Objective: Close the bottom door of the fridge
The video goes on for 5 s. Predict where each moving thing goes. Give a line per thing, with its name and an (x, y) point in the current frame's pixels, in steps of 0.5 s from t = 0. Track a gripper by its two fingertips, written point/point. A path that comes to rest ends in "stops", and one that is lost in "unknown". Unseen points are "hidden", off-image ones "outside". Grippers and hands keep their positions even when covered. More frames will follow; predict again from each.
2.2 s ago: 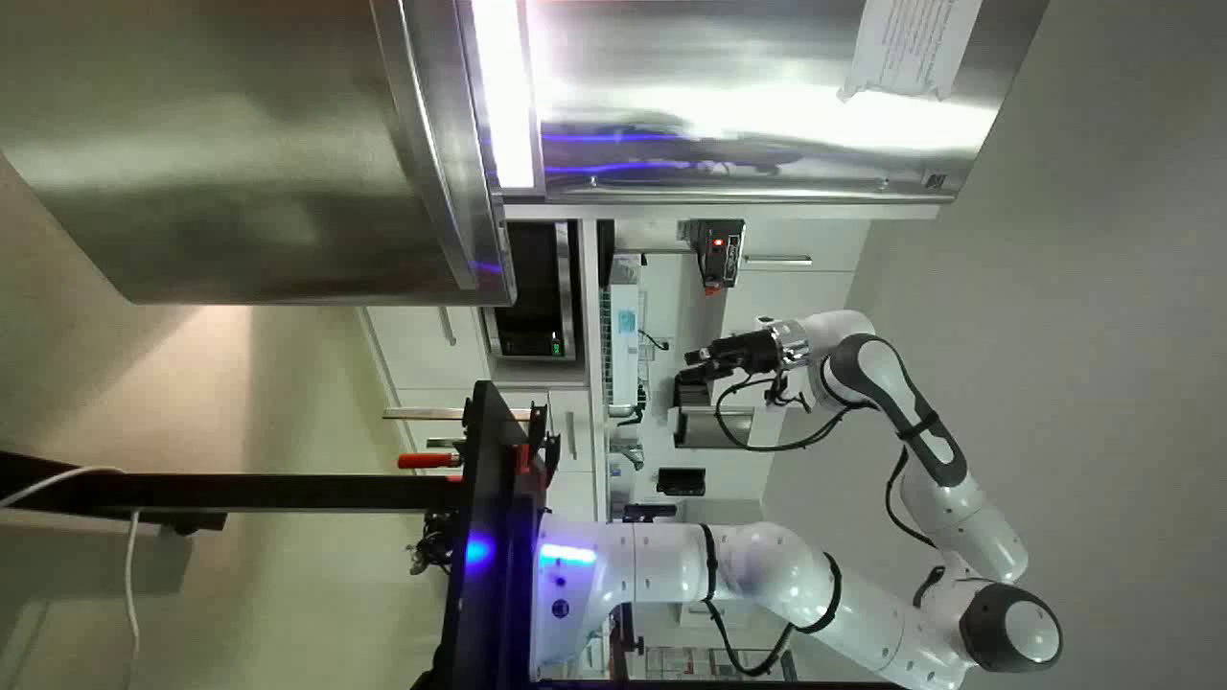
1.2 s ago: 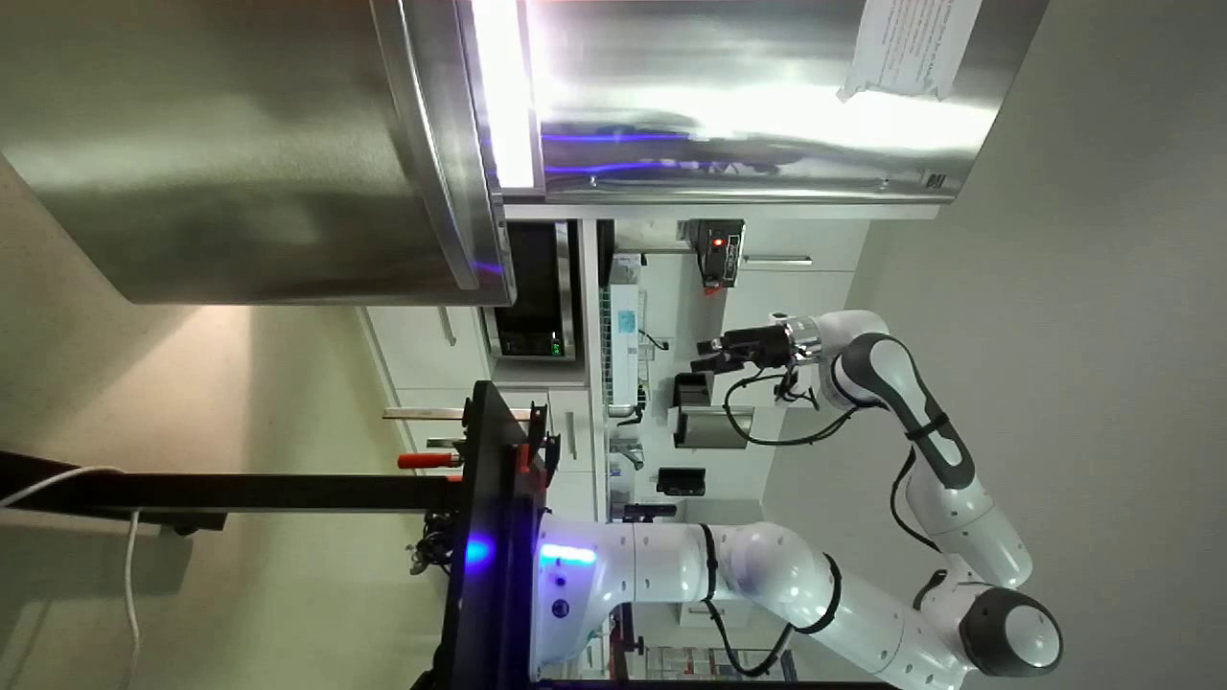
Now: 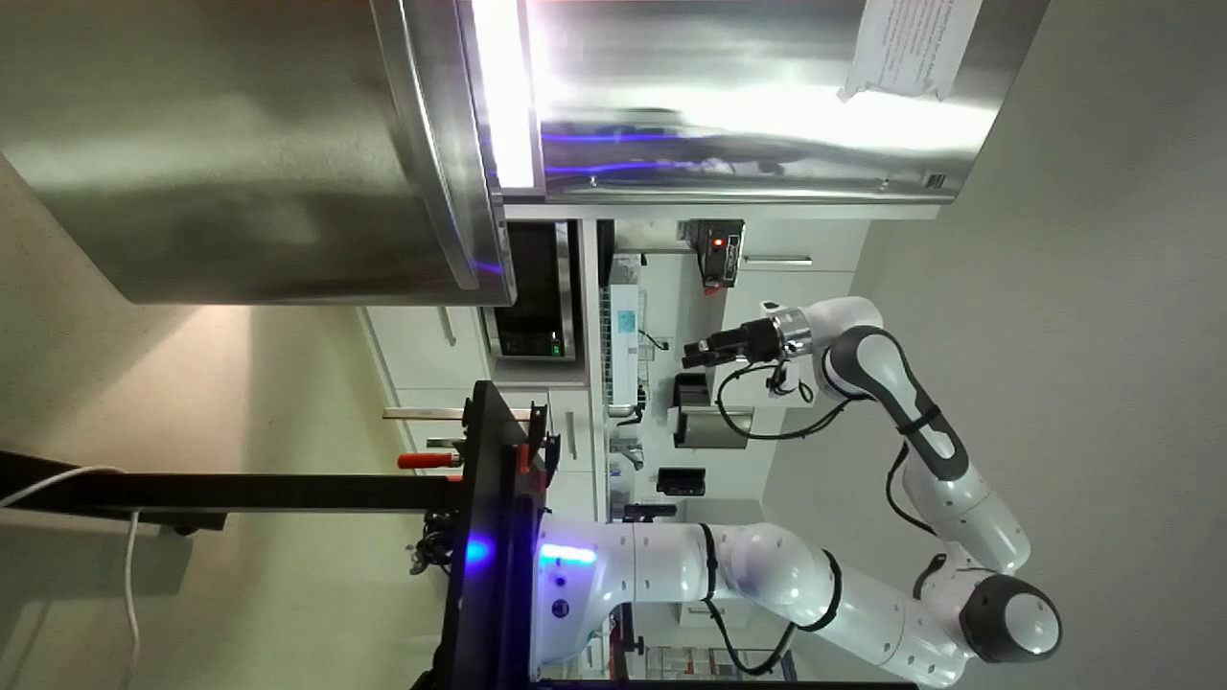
gripper: (684, 361)/(686, 351) (690, 319)/(685, 325) (696, 261)/(682, 283) (689, 196)/(662, 231) (670, 156)/(633, 202) (646, 132)/(592, 171) (641, 104)/(566, 135) (646, 106)/(565, 136) (646, 144)/(567, 175) (625, 152)/(545, 186) (609, 156)/(531, 192)

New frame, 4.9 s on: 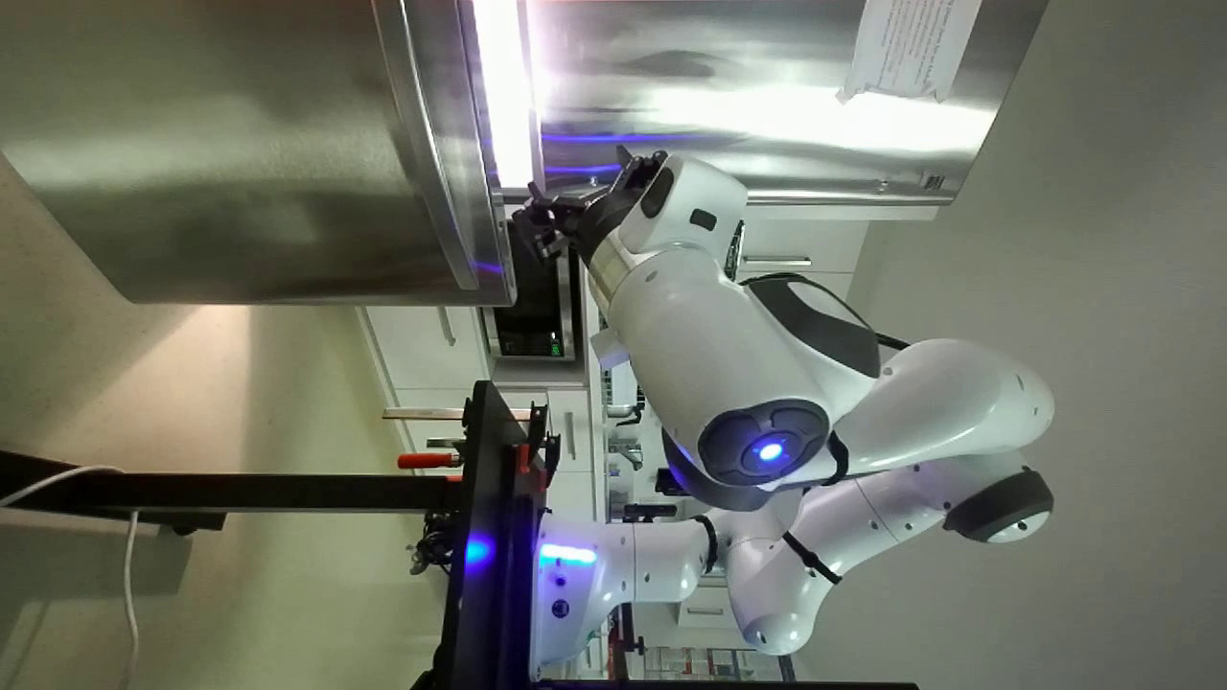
gripper: (614, 155)/(536, 190) (557, 146)/(483, 182) (527, 115)/(450, 151) (502, 118)/(426, 151) (491, 110)/(415, 139) (479, 112)/(407, 141) (474, 108)/(402, 134) (460, 103)/(388, 129) (454, 96)/(384, 122) (454, 97)/(386, 122) (433, 105)/(398, 118)

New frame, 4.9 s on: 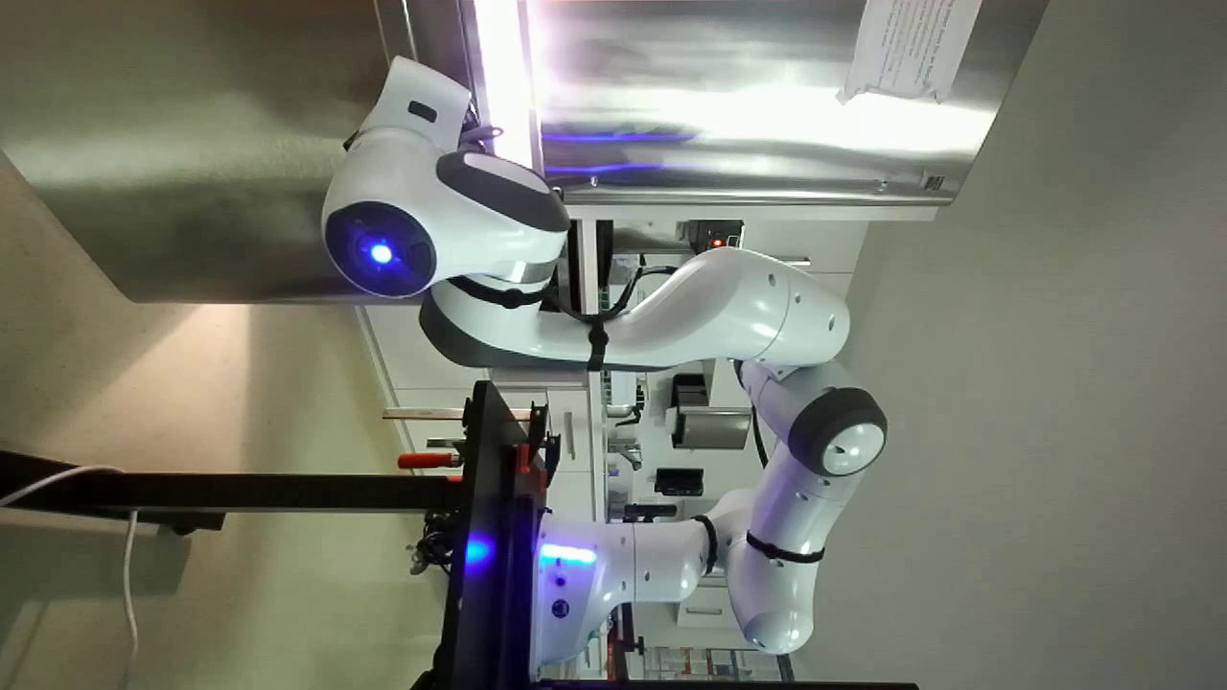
stainless steel fridge door: (261, 138) (263, 136) (270, 130) (298, 121) (326, 111) (344, 105) (354, 101) (364, 97) (373, 93) stops
gripper: (437, 103)/(398, 118) (432, 106)/(401, 117) (445, 116)/(416, 126) (470, 115)/(445, 124) (482, 100)/(461, 110) (490, 92)/(470, 101) (494, 89)/(474, 97) (518, 124)/(489, 143) (578, 140)/(553, 165) (623, 130)/(589, 151) (634, 141)/(595, 164)

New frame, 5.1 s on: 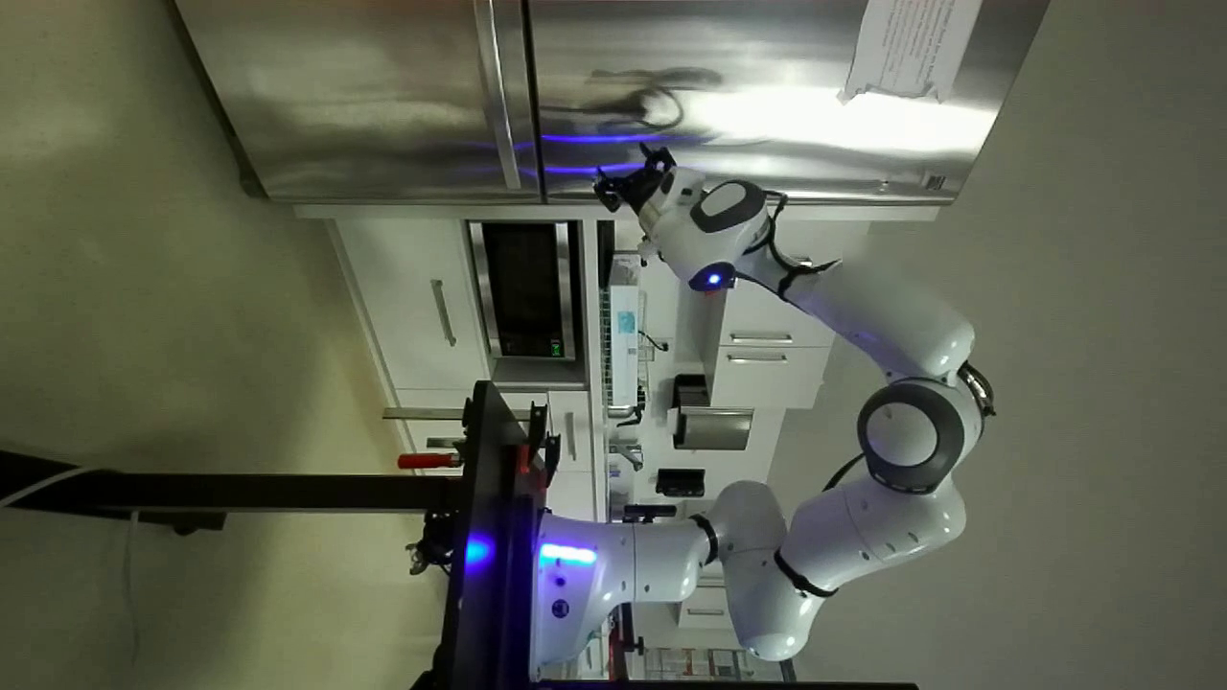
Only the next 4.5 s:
gripper: (639, 148)/(600, 171) (688, 210)/(656, 228) (670, 280)/(644, 292) (655, 311)/(639, 313) (663, 305)/(653, 300) stops

